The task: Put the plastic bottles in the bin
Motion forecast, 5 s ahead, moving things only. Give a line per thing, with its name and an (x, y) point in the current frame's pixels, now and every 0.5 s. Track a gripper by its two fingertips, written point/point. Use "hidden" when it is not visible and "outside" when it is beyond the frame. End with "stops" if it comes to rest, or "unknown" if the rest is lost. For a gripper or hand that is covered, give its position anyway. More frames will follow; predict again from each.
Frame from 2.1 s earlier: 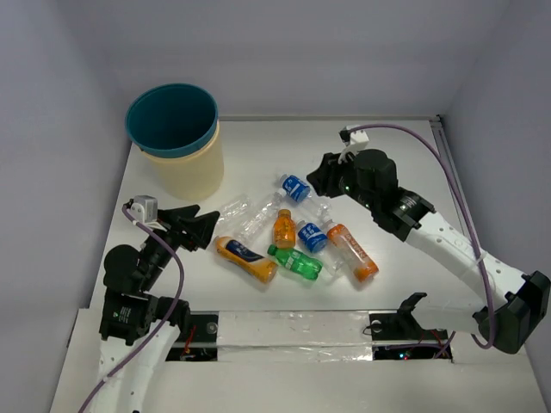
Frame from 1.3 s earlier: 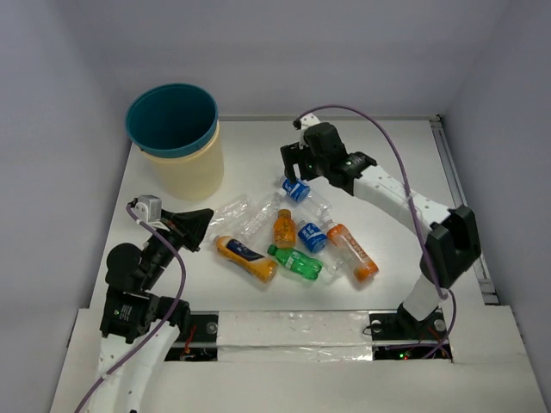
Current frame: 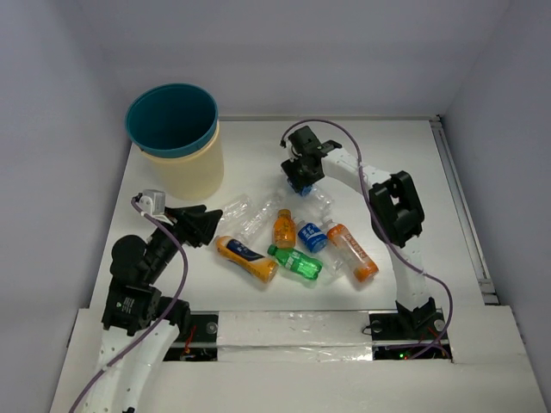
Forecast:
blue-label clear bottle: (308, 192) (313, 143) (249, 82) (196, 82) (194, 118) (164, 151) (165, 147) (168, 142) (170, 139) (169, 139) hidden
orange bottle with navy label: (245, 258) (245, 258) (245, 258) (245, 258) (245, 258) (245, 258) (245, 258) (244, 261) (242, 252) (229, 163) (192, 101)
left gripper: (205, 206)/(223, 212) (194, 211)/(233, 228) (208, 218)/(240, 246) (214, 220)/(239, 250) (217, 220)/(239, 250) (219, 217)/(241, 247) (219, 217)/(241, 245) (222, 226)/(239, 248) (207, 212)/(236, 236) (189, 120)/(223, 150) (154, 64)/(185, 83)
right gripper: (289, 182)/(305, 190) (297, 120)/(304, 149) (237, 79)/(254, 102) (185, 73)/(201, 101) (183, 85)/(196, 110) (195, 113)/(203, 136) (217, 134)/(198, 155) (234, 151)/(219, 170) (266, 187)/(273, 196) (316, 229)/(331, 247) (335, 235)/(346, 252)

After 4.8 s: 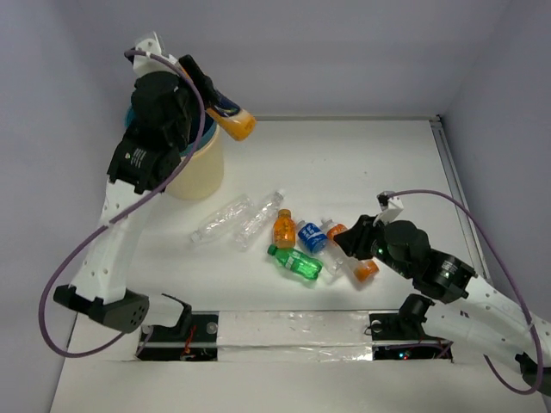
orange bottle with navy label: (220, 105) (161, 96) hidden (172, 150) stops
tall orange-and-white bottle: (351, 251) (351, 251) (351, 251) (351, 251) (351, 251) (352, 244) (339, 200) (261, 117) (211, 87) (187, 133) (178, 146)
left gripper: (187, 57)/(216, 96) (118, 72)/(151, 68) (114, 81)/(167, 61) (204, 116)/(233, 127) (274, 224)/(287, 254) (272, 238)/(291, 268) (274, 241)/(297, 269) (275, 242)/(298, 270) (274, 243)/(298, 270) (273, 242)/(298, 269) (273, 238)/(297, 264)
right gripper: (334, 237)/(348, 255) (337, 233)/(345, 249) (333, 239)/(347, 243) (328, 239)/(347, 241) (324, 240)/(342, 238) (327, 233)/(344, 231) (320, 191)/(340, 193) (252, 98)/(272, 116) (207, 64)/(222, 89) (190, 77)/(201, 101) (227, 115)/(238, 137)

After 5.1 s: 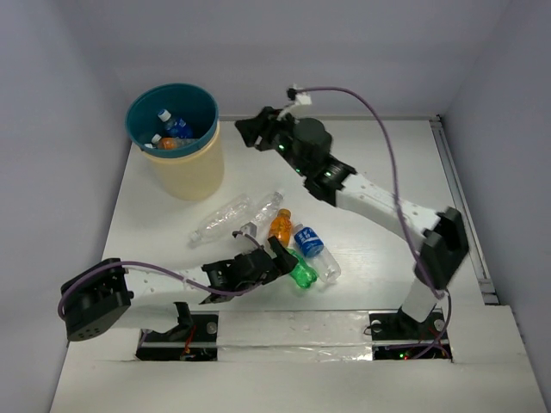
green bottle: (296, 266) (297, 267) (295, 271) (295, 292) (281, 244) (228, 142) (181, 112) (198, 138) stops
blue-label clear bottle: (316, 253) (316, 253) (316, 253) (316, 253) (318, 255) (322, 238) (317, 221) (295, 163) (230, 95) (201, 77) (188, 108)
left gripper: (273, 237)/(297, 262) (280, 233)/(301, 259) (278, 236)/(299, 260) (282, 253)/(301, 279) (259, 211)/(282, 232) (209, 113)/(236, 139) (134, 92)/(168, 83) (108, 103)/(160, 70) (158, 160)/(187, 172) (179, 185)/(209, 203) (181, 183)/(212, 202)
right gripper: (236, 123)/(248, 145) (299, 183)/(313, 207) (302, 235)/(315, 247) (307, 255)/(325, 253) (304, 252)/(322, 250) (308, 242)/(327, 244) (303, 218)/(320, 234) (280, 160)/(301, 183) (217, 91)/(238, 117) (190, 68)/(203, 94) (183, 85)/(192, 109)

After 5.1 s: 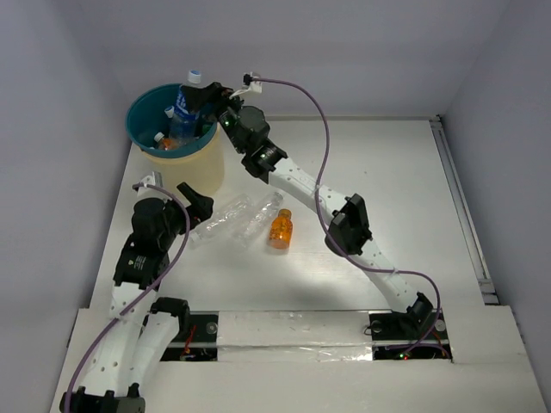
blue-label clear bottle: (187, 112) (183, 110) (178, 128) stops
clear unlabelled bottle: (221, 219) (221, 219) (221, 219) (221, 220) (223, 223) (224, 220) (213, 188) (172, 86) (156, 96) (167, 116) (181, 132)
small orange bottle: (280, 230) (280, 230) (280, 230) (280, 230) (280, 230) (281, 229) (286, 225) (295, 217) (296, 195) (263, 145) (216, 99)
left gripper: (182, 183)/(213, 201) (192, 179)/(215, 201) (211, 211)/(230, 211) (222, 210)/(244, 211) (222, 214)/(244, 215) (213, 212)/(235, 213) (201, 177)/(224, 181) (146, 47)/(182, 74) (108, 67)/(171, 83) (122, 73)/(176, 93) (139, 91)/(170, 111)
right gripper: (182, 87)/(190, 111) (230, 124)/(241, 150) (284, 184)/(298, 208) (286, 222)/(300, 239) (278, 230)/(291, 242) (274, 232)/(291, 241) (278, 232)/(294, 243) (287, 226)/(300, 238) (286, 204)/(299, 221) (251, 156)/(266, 177) (205, 112)/(220, 133)

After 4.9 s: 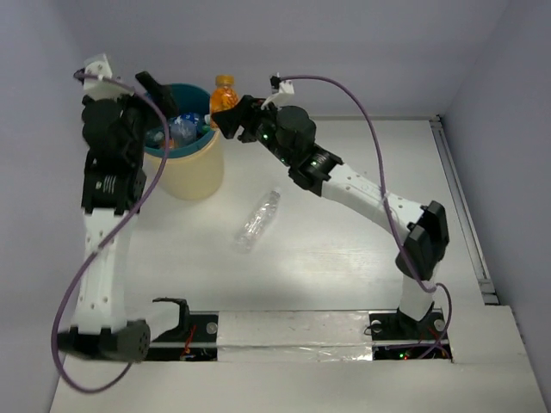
small orange bottle: (224, 102) (190, 90) (175, 101) stops
clear unlabelled bottle: (258, 220) (258, 220) (258, 220) (258, 220) (259, 217) (263, 213) (262, 182) (170, 77) (157, 100) (175, 108) (184, 117)
left gripper: (140, 74)/(170, 99) (135, 147)/(172, 151) (150, 153)/(193, 159) (205, 169)/(239, 186) (249, 207)/(272, 210) (260, 212)/(280, 214) (253, 181)/(272, 187) (154, 43)/(184, 78) (131, 89)/(178, 99) (155, 107)/(194, 110) (146, 58)/(177, 66)
right gripper: (212, 115)/(227, 138) (181, 101)/(194, 120) (188, 108)/(198, 129) (253, 132)/(264, 157) (309, 166)/(317, 193) (333, 174)/(340, 204) (350, 173)/(355, 206) (343, 177)/(350, 209) (337, 185)/(346, 215) (333, 188)/(343, 218) (342, 185)/(352, 214)

